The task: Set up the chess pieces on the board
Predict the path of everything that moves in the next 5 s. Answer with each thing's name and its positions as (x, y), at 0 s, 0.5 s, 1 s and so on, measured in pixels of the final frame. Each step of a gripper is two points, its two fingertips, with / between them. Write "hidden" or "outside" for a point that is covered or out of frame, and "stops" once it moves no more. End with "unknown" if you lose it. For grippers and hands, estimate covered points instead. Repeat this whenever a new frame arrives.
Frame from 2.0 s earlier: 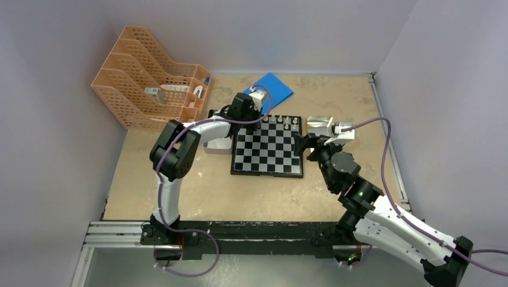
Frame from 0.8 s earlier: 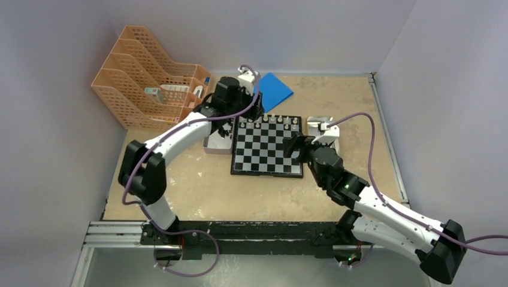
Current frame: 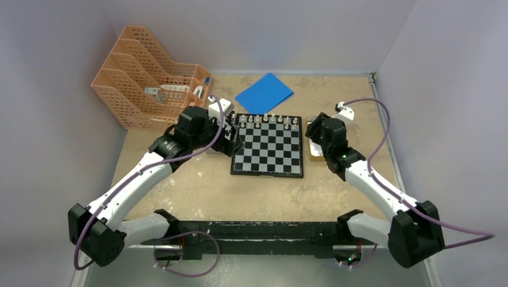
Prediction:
yellow metal tin: (321, 139) (321, 139) (321, 139) (321, 139) (321, 139) (321, 139) (322, 139) (323, 140) (321, 141) (324, 133) (329, 125)
robot's left gripper: (225, 133)/(243, 144) (221, 144)/(240, 156) (221, 143)/(240, 155) (224, 145)/(241, 157) (230, 149)/(244, 161) (229, 149)/(243, 160) (226, 147)/(241, 158) (225, 146)/(240, 156) stops
robot's right gripper: (309, 125)/(319, 129) (318, 132)/(325, 140) (325, 131)/(331, 140) (331, 116)/(337, 120) (321, 111)/(330, 108) (313, 113)/(319, 104) (315, 121)/(317, 113) (321, 121)/(322, 117) (326, 121)/(327, 119) (347, 122)/(348, 121) (348, 116)/(349, 115)

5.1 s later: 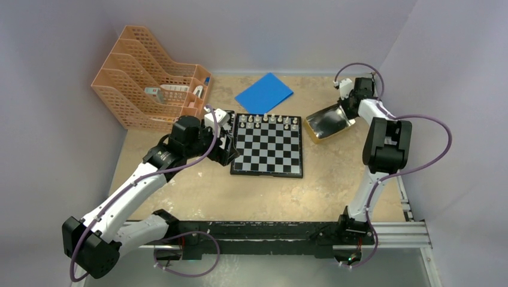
robot's right gripper: (349, 116)/(350, 115) (354, 117)/(354, 117) (350, 125)/(350, 125) (347, 125)/(352, 128) (346, 108)/(353, 109) (324, 117)/(331, 113) (319, 122)/(326, 117) (318, 125)/(322, 123) (316, 125)/(318, 125) (313, 124)/(314, 124) (308, 124)/(309, 124)

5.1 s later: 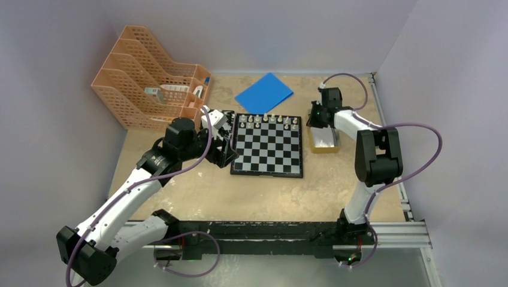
robot's right gripper: (307, 124)/(308, 124) (308, 127)/(308, 127) (305, 127)/(305, 127) (302, 128)/(304, 128) (303, 118)/(307, 119) (310, 112)/(313, 113) (315, 118)/(318, 122) (314, 119)/(316, 123) (310, 125)/(312, 130) stops

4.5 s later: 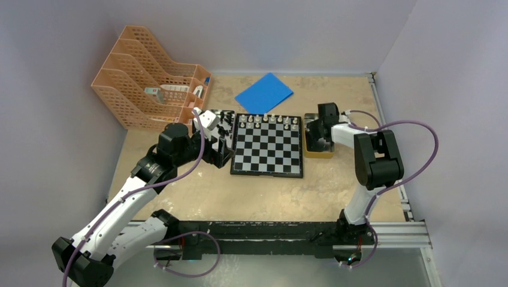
robot's right gripper: (308, 127)/(310, 131) (307, 127)/(308, 130) (307, 127)/(308, 130) (307, 128)/(307, 128) (314, 118)/(314, 118) (310, 105)/(310, 105) (282, 112)/(282, 112) (263, 123)/(263, 123) stops

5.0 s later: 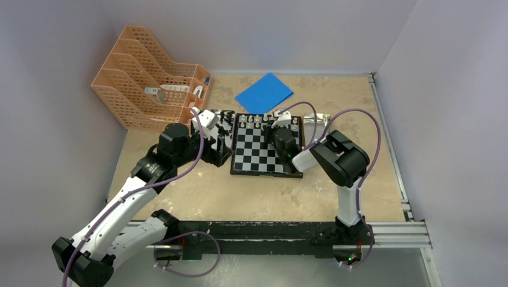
robot's right gripper: (264, 125)/(265, 125) (263, 126)/(266, 125) (262, 127)/(268, 127) (261, 132)/(264, 132) (263, 132)/(264, 132) (264, 131)/(265, 131) (265, 129)/(266, 128) (265, 127)/(266, 127) (265, 126)/(266, 126) (282, 110)/(284, 110) (315, 116)/(318, 117)

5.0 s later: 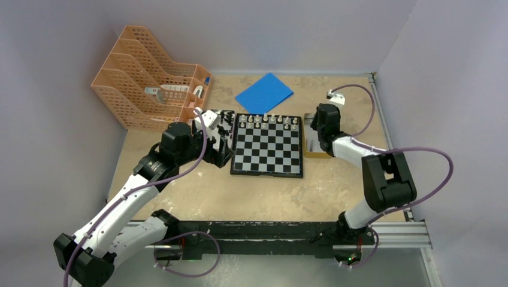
robot's left gripper: (217, 140)/(234, 152) (216, 139)/(234, 152) (215, 138)/(233, 151) (214, 138)/(233, 151) (214, 138)/(233, 151) (217, 139)/(236, 152) (222, 141)/(239, 155) (244, 136)/(250, 158) (260, 136)/(256, 156) (261, 140)/(256, 158) (260, 146)/(258, 155)
robot's right gripper: (315, 117)/(319, 118) (315, 114)/(319, 116) (316, 116)/(321, 118) (315, 119)/(319, 120) (315, 120)/(318, 120) (319, 117)/(320, 118) (319, 105)/(320, 105) (280, 114)/(281, 114) (259, 146)/(259, 146) (256, 151)/(257, 151) (257, 151)/(257, 150)

